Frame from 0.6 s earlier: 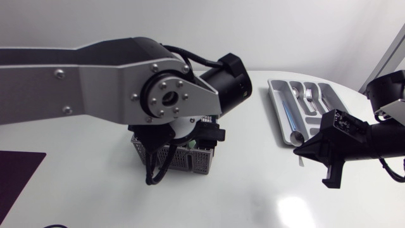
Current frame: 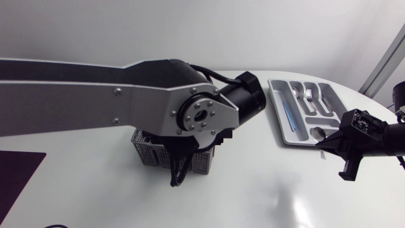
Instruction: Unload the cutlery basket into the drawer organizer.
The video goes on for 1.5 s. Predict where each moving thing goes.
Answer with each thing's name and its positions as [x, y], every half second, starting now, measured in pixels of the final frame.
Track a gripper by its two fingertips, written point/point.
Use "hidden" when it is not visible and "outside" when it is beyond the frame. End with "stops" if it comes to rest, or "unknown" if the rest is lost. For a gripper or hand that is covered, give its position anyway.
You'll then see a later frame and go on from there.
metal spoon: [320, 141] [335, 135] [344, 134] [347, 136]
robot's left gripper: [167, 135]/[198, 136] [167, 134]/[197, 133] [166, 133]/[194, 131] [165, 133]/[190, 131]
robot's right gripper: [314, 148]/[314, 148] [330, 140]/[330, 140] [336, 136]/[336, 136] [338, 141]/[342, 130]

